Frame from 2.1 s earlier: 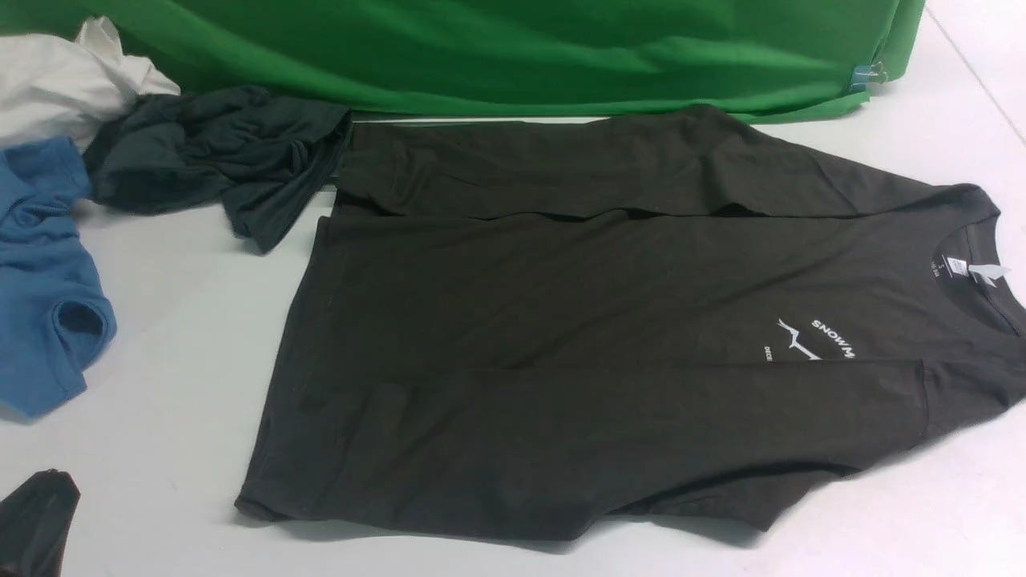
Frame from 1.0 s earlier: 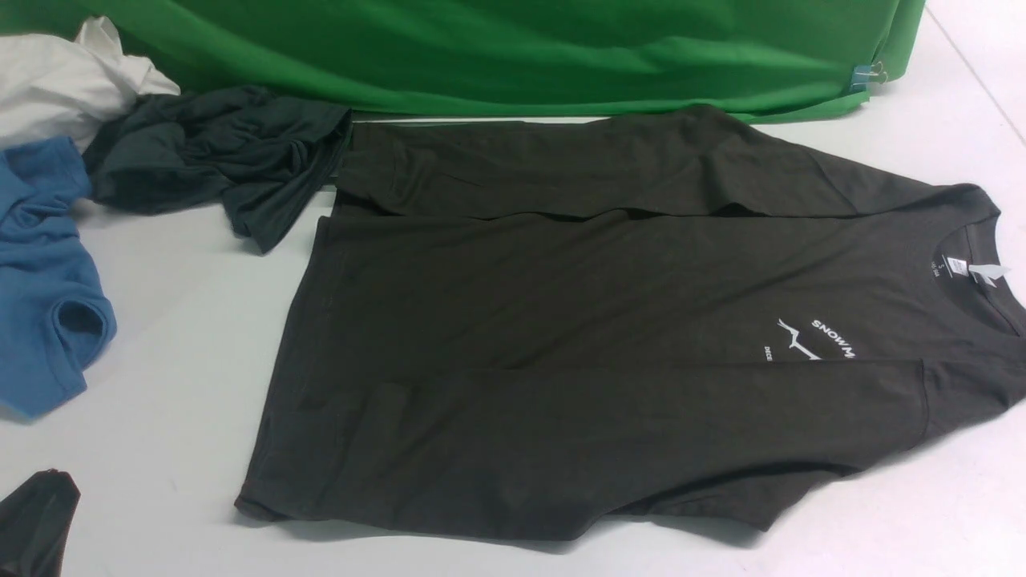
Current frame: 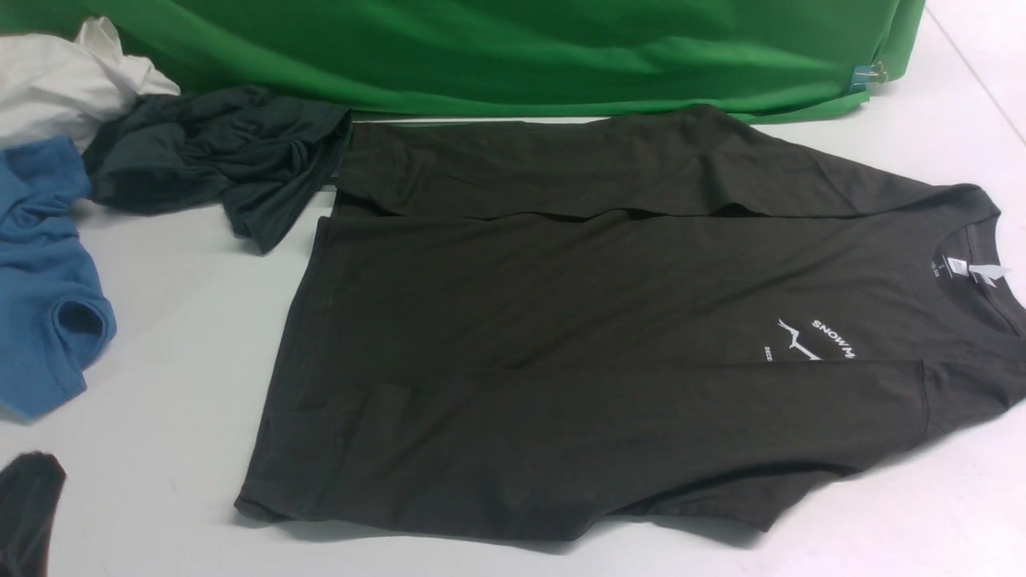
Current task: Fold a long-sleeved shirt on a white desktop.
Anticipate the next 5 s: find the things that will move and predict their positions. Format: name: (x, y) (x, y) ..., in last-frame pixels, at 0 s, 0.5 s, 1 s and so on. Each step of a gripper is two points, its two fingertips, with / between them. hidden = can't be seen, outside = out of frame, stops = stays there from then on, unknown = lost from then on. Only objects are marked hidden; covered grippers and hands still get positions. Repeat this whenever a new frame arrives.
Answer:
robot's left gripper: (42, 472)/(45, 473) outside outside outside outside (129, 346)/(134, 346) (243, 428)/(281, 427) (270, 429)/(309, 423) (245, 362)/(286, 362) (276, 408)/(313, 410) (275, 403)/(313, 405)
robot's right gripper: outside outside outside outside outside outside (972, 283)/(1010, 281) stops

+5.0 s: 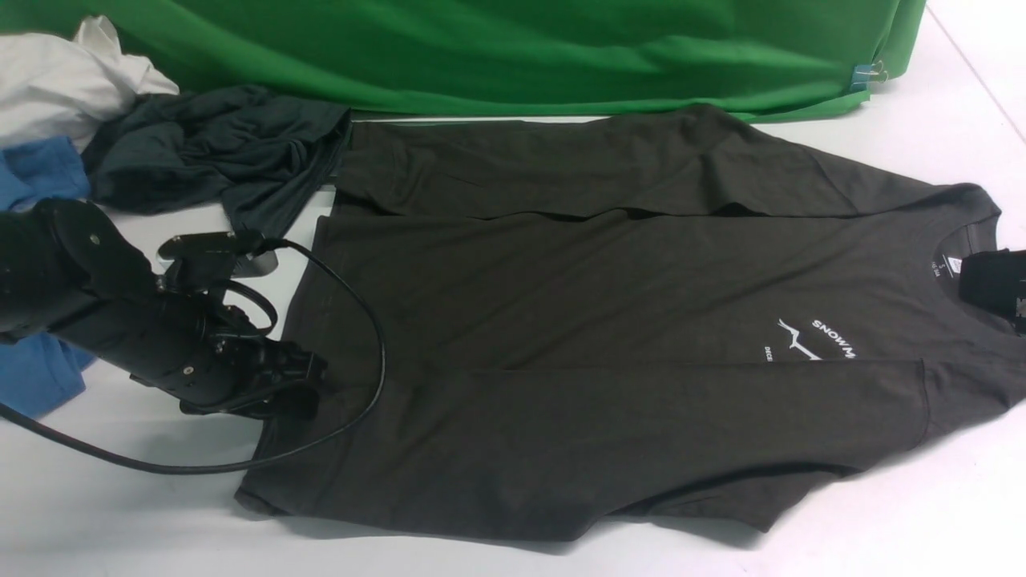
robot's left gripper: (275, 403)/(313, 405) (285, 415)/(306, 416) (288, 402)/(299, 403) (302, 367)/(308, 367) (302, 202)/(307, 203) (315, 256)/(322, 257) (295, 179)/(356, 164) (330, 187)/(384, 165) (339, 173)/(369, 161) (356, 177)/(359, 175) (349, 156)/(351, 155)
robot's right gripper: (972, 277)/(1009, 275) (972, 282)/(1009, 280) (972, 289)/(1010, 286) (972, 289)/(1010, 287) (972, 289)/(1010, 287) (973, 293)/(1010, 291) (924, 260)/(959, 253) (820, 194)/(852, 185) (821, 161)/(853, 153) stops

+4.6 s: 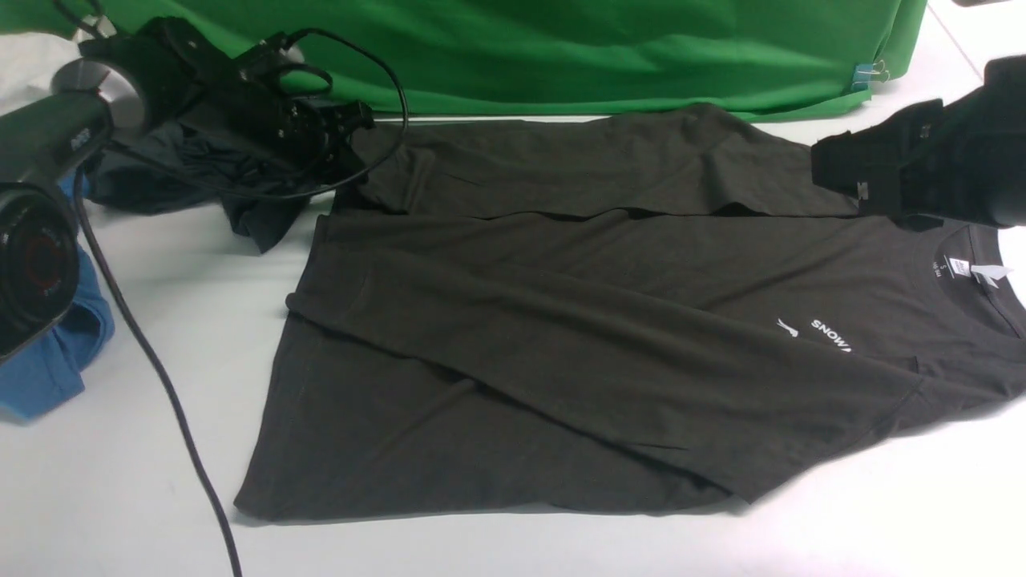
robot's left gripper: (359, 173)/(362, 172) (336, 143)/(338, 142) (311, 119)/(314, 118) (311, 240)/(314, 239) (276, 280)/(304, 275) (212, 406)/(283, 386) (227, 520)/(295, 491) (260, 496)/(273, 492) (249, 486)/(253, 485) stops
robot's right gripper: (821, 161)/(853, 153) (821, 161)/(853, 153) (820, 180)/(852, 172) (820, 185)/(852, 176) (823, 198)/(854, 187) (838, 226)/(869, 212) (838, 229)/(870, 215) (838, 230)/(870, 216) (844, 399)/(854, 363) (773, 539)/(769, 462) (750, 504)/(752, 481)

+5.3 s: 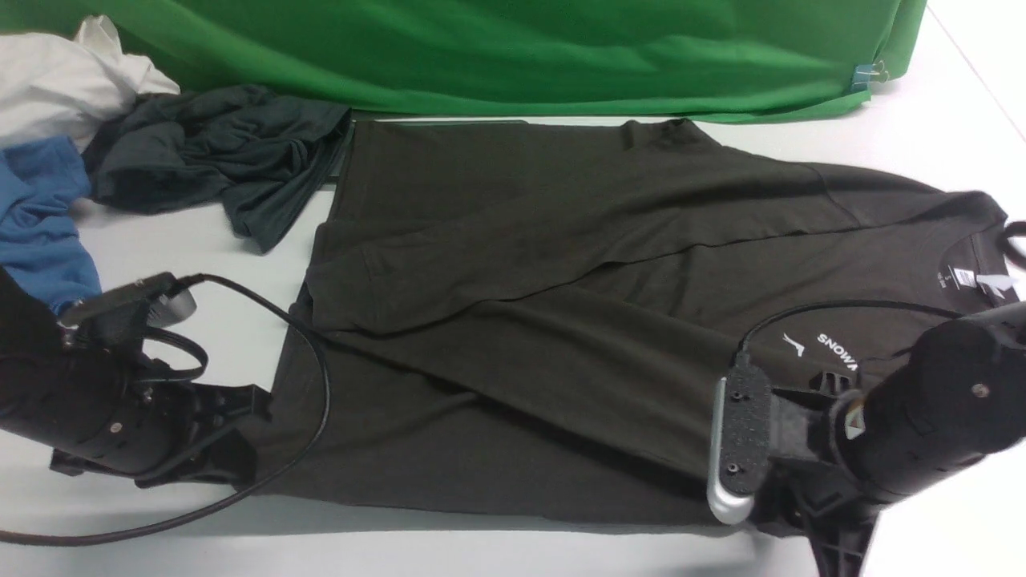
black long-sleeved shirt: (620, 324) (620, 330) (620, 330) (620, 330) (620, 330) (624, 338) (635, 361) (637, 355) (629, 317) (633, 275) (643, 250)
robot's left gripper: (243, 466)/(247, 465) (219, 449)/(224, 448) (216, 452)/(221, 451) (215, 449)/(220, 448) (214, 446)/(219, 445) (214, 444)/(219, 443) (216, 450)/(221, 449) (216, 523)/(221, 523) (232, 300)/(237, 299) (323, 124)/(327, 124) (357, 134)/(372, 133)
robot's right gripper: (766, 524)/(766, 505) (812, 543)/(812, 541) (790, 560)/(792, 503) (754, 548)/(758, 491) (739, 558)/(743, 500) (733, 530)/(734, 524) (788, 558)/(789, 553) outside (781, 323)/(782, 319) (725, 188)/(726, 185) (710, 176)/(723, 164)

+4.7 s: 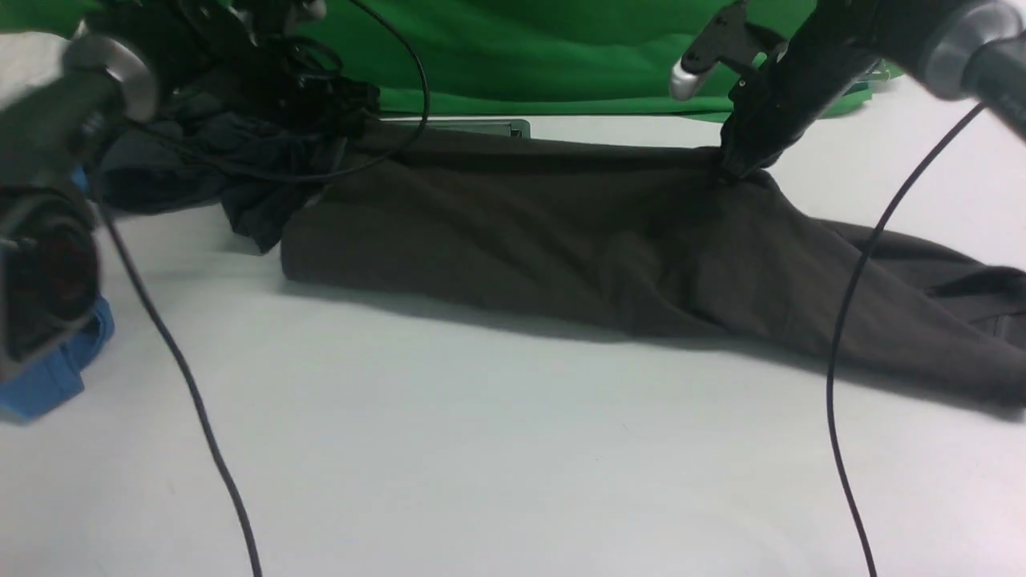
black long-sleeved shirt: (641, 253) (644, 248) (644, 247) (646, 247) (647, 247) (648, 247) (609, 274) (521, 306) (577, 263) (720, 298) (797, 321)
robot's left gripper: (356, 122)/(359, 122) (321, 83)/(372, 80) (225, 190)/(288, 161) (306, 267)/(359, 227) (283, 291)/(335, 267) (308, 278)/(318, 274) (277, 344)/(288, 340) (153, 384)/(165, 377) (381, 61)/(393, 57) (942, 353)/(957, 359) (848, 240)/(926, 285)
robot's right gripper: (721, 167)/(723, 165) (700, 111)/(754, 84) outside (825, 231)/(892, 235) (823, 223)/(889, 227) (819, 231)/(885, 235) (883, 155)/(957, 151) (993, 100)/(997, 99) (970, 84)/(972, 84) (999, 24)/(1006, 23) (949, 13)/(983, 1)

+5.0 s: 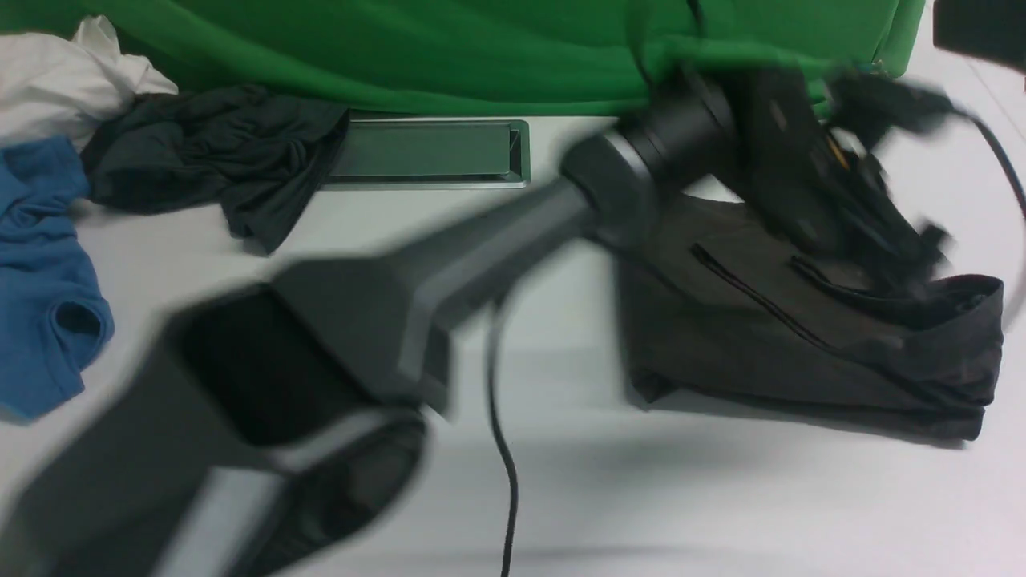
black long-sleeved shirt: (797, 321) (797, 319) (797, 319) (778, 320) (689, 328) (553, 346) stops
robot's left gripper: (848, 240)/(926, 285) (545, 203)/(615, 202) (602, 305)/(668, 293) (635, 325)/(660, 318) (534, 313)/(541, 312) (395, 382)/(402, 380) (391, 376)/(398, 374) stops
robot's right gripper: (949, 13)/(983, 1) (838, 98)/(912, 74) (769, 191)/(832, 169) (759, 214)/(821, 193) (679, 237)/(738, 212) (582, 212)/(638, 192) (474, 301)/(512, 261) (471, 335)/(501, 300) (556, 280)/(557, 279) (717, 224)/(722, 222) (557, 300)/(583, 270)

